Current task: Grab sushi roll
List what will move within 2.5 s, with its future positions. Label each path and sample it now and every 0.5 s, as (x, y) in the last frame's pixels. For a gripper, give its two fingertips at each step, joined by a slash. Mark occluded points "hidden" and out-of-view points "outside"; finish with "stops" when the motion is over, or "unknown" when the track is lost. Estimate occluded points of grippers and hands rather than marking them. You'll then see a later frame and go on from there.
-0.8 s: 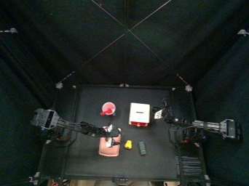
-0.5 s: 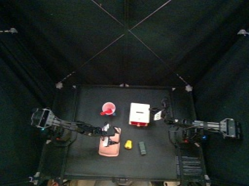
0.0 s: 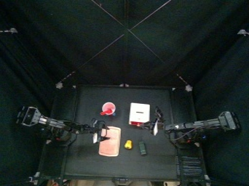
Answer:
robot's right gripper: (141, 128)/(142, 126) (145, 126)/(147, 125) (144, 138)/(148, 135) (139, 145)/(146, 139) (138, 147)/(145, 142) (139, 146)/(144, 142)

